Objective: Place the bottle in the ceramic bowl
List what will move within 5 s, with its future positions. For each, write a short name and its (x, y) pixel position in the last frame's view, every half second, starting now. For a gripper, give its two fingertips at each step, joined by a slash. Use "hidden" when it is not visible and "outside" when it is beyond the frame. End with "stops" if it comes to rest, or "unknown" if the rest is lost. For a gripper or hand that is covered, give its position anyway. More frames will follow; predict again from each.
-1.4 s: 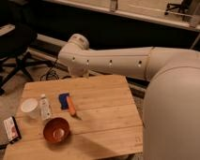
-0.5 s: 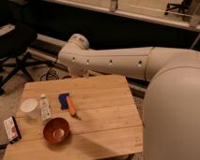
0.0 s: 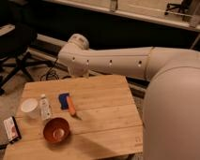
robot's right gripper: (86, 77)/(70, 78) (86, 77)/(70, 78) (65, 81)/(48, 87) (41, 90)/(24, 100) (45, 93)/(31, 104) (51, 91)/(38, 98) (51, 88)/(31, 99) (51, 89)/(31, 100) (50, 89)/(28, 96) (47, 92)/(26, 100) (48, 96)/(28, 103)

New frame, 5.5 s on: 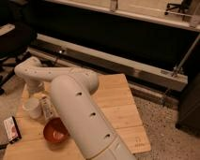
white cup: (33, 108) (30, 108) stops
robot's right gripper: (48, 97)/(27, 102) (51, 96)/(30, 100) (53, 95)/(33, 100) (56, 95)/(36, 99) (55, 95)/(35, 100) (55, 95)/(35, 100) (56, 95)/(37, 101) (54, 97)/(37, 104) (47, 103)/(41, 106) (46, 94)/(45, 95) (52, 94)/(50, 94)

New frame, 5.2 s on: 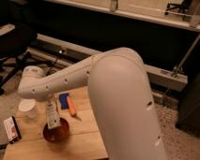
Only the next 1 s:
clear plastic bottle with white label: (52, 112) (54, 118) (55, 123)
robot's right gripper: (49, 100)/(47, 100) (53, 105)/(44, 108) (56, 105)/(38, 112)

